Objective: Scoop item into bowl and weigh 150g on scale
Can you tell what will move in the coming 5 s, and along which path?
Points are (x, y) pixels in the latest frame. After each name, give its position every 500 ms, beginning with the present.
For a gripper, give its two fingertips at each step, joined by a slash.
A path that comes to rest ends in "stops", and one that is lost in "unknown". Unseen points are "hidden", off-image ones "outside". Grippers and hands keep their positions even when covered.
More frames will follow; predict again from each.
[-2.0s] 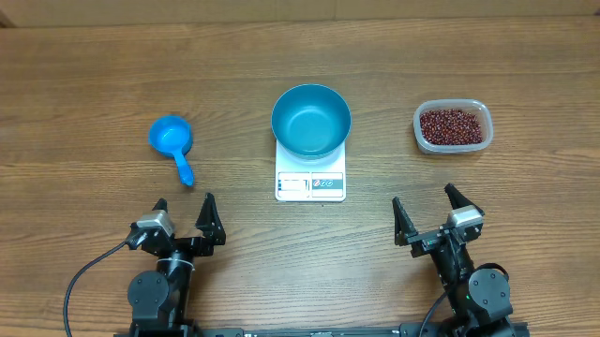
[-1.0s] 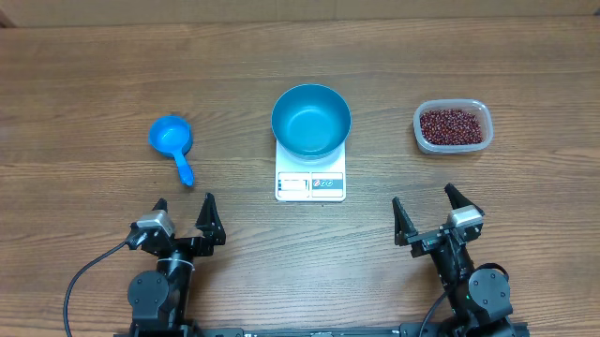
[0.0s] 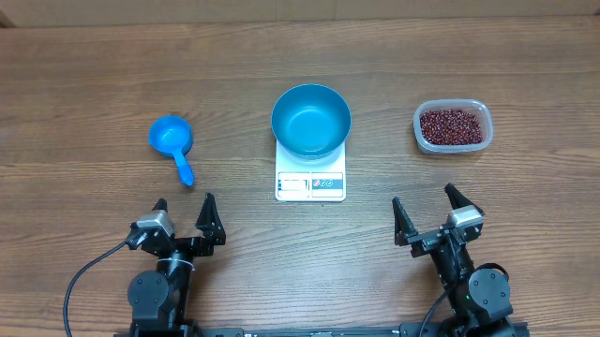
robot's left gripper: (166, 201)/(210, 196) (166, 201)/(210, 196) (166, 201)/(210, 196) (165, 201)/(209, 195) (159, 195)/(209, 195) (144, 181)/(199, 180) (120, 132)/(181, 123) (107, 112)/(164, 112) (121, 139)/(167, 143) (134, 141)/(176, 144) (132, 130)/(174, 132)

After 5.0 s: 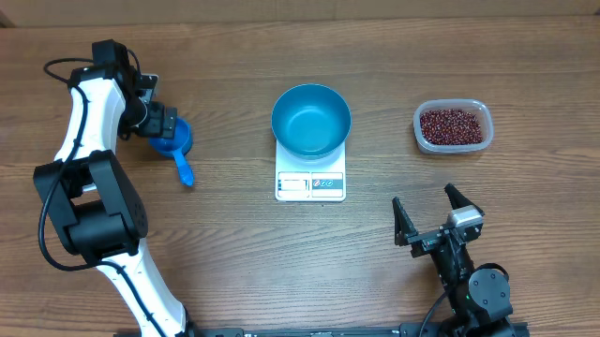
blue measuring scoop: (172, 145) (172, 145) (172, 145) (174, 149) (174, 147) (174, 150) (168, 133) (178, 90) (193, 128) (251, 137) (270, 139)
robot's left gripper: (132, 130)/(174, 132) (135, 134)/(176, 136) (138, 140)/(180, 141) (143, 147)/(183, 147) (148, 144)/(177, 144) (163, 143)/(164, 143) (155, 126)/(155, 126) (168, 101)/(168, 101) (180, 149)/(180, 149) (232, 151)/(232, 150) (242, 148)/(243, 148)

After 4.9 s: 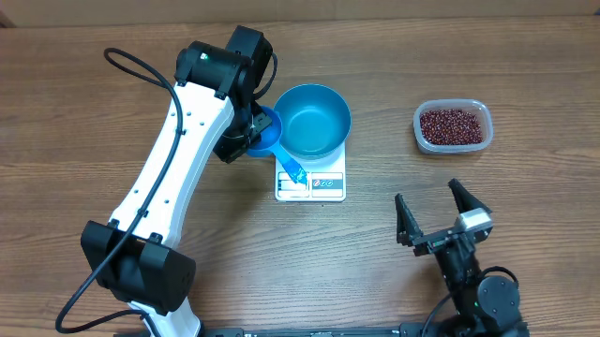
blue measuring scoop: (269, 140) (272, 132) (288, 119) (292, 107) (312, 111) (328, 115) (327, 116) (328, 116) (332, 117) (335, 118) (343, 118)
robot's left gripper: (242, 149)/(243, 149) (247, 141)/(248, 141) (268, 132)/(268, 132) (278, 121)/(278, 121) (301, 126)/(301, 126) (313, 129)/(313, 128) (312, 132)/(312, 132) (312, 131)/(312, 131) (298, 149)/(330, 108) (288, 107)/(327, 70) (262, 93)/(313, 87)
robot's right gripper: (400, 196)/(450, 181) (417, 196)/(467, 182) (348, 177)/(374, 147) (331, 127)/(340, 141) (334, 125)/(339, 135) (336, 128)/(338, 132) (338, 126)/(341, 130) (340, 128)/(340, 128) (341, 127)/(341, 127) (346, 130)/(346, 130) (355, 131)/(355, 131)

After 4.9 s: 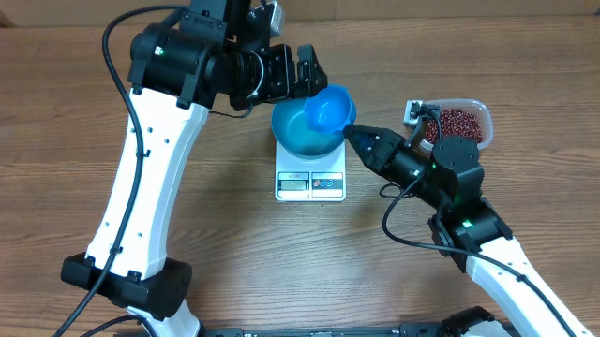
blue measuring scoop: (337, 117) (367, 123) (427, 124) hidden hidden (547, 143) (546, 143) (544, 144) stops
robot's left gripper: (276, 93)/(325, 81) (225, 91)/(280, 94) (223, 89)/(279, 94) (253, 89)/(302, 112) (272, 112)/(301, 132) (335, 137)/(335, 137) (366, 170)/(366, 170) (357, 183)/(357, 183) (327, 181)/(327, 181) (322, 187)/(322, 187) (325, 185)/(325, 186)
robot's right gripper: (349, 130)/(349, 130) (376, 132)/(376, 132) (429, 133)/(429, 133) (482, 144)/(482, 144) (492, 143)/(492, 143) (525, 151)/(525, 151) (525, 152)/(525, 152) (518, 154)/(518, 154) stops

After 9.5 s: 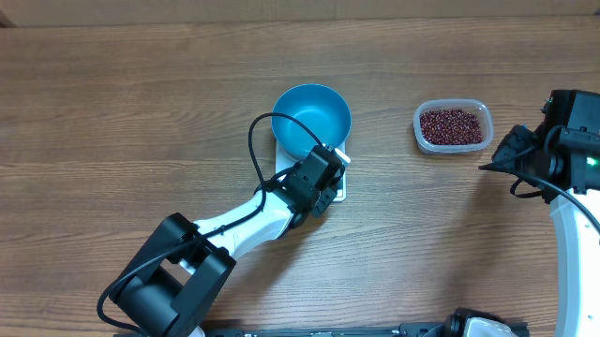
blue measuring scoop: (542, 145) (542, 145) (542, 145) (542, 145) (542, 145) (542, 145) (542, 145) (542, 145) (540, 142) (519, 126) (513, 102)
robot's left gripper: (317, 181)/(317, 181) (318, 180)/(318, 180) (318, 180)/(318, 180) (287, 171)/(322, 201) (264, 176)/(304, 209) (268, 192)/(305, 223) (266, 185)/(305, 214) stops
robot's right gripper: (513, 154)/(513, 154) (513, 154)/(513, 154) (513, 154)/(513, 154) (513, 153)/(513, 153) (513, 153)/(513, 153) (513, 154)/(513, 154) (513, 154)/(513, 154) (513, 154)/(513, 154) (514, 150)/(514, 150) (506, 129)/(506, 129) (513, 101)/(513, 101)

